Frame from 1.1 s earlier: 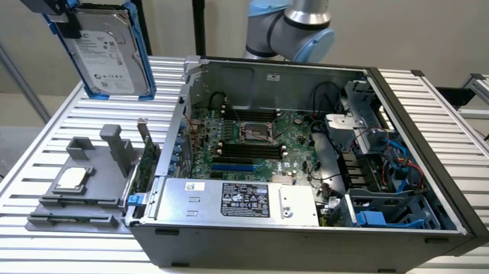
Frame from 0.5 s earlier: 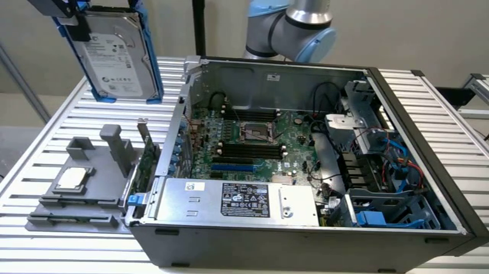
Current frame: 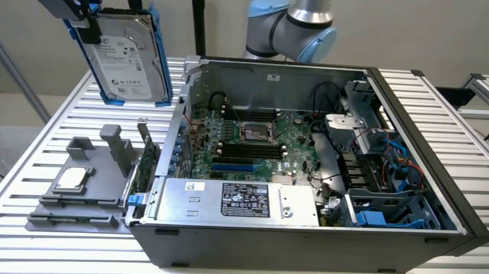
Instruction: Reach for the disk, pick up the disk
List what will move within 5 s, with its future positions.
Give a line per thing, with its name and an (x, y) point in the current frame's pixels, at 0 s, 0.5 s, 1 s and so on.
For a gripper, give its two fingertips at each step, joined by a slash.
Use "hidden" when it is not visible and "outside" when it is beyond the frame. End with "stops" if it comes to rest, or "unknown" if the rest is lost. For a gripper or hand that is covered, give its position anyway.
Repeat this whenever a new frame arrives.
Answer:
hard drive in blue caddy: (121, 56) (133, 59) (145, 62) (157, 65) (173, 68) (188, 71) (204, 74) (223, 78) (242, 83) (263, 88) (283, 93)
gripper: (104, 41)/(99, 51) (115, 43)/(110, 53) (127, 45)/(123, 56) (141, 47)/(137, 58) (156, 49)/(153, 60) (172, 53)/(170, 64) (188, 57)/(187, 69) (205, 62)/(204, 74) (223, 67)/(222, 79) (240, 72)/(241, 84) (259, 77)/(260, 89)

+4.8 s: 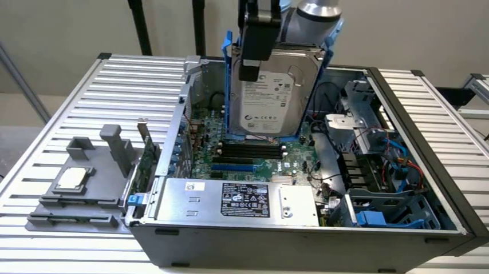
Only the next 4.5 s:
hard drive in blue caddy: (276, 91) (295, 96) (315, 100) (335, 104) (355, 108) (375, 114) (395, 119) (411, 126) (424, 134) (436, 139)
gripper: (251, 75)/(252, 87) (270, 80)/(272, 93) (289, 84)/(292, 98) (309, 89)/(313, 103) (328, 94)/(332, 108) (345, 99)/(351, 114) (364, 105)/(371, 121) (380, 113)/(388, 129) (395, 122)/(403, 139) (411, 127)/(421, 144)

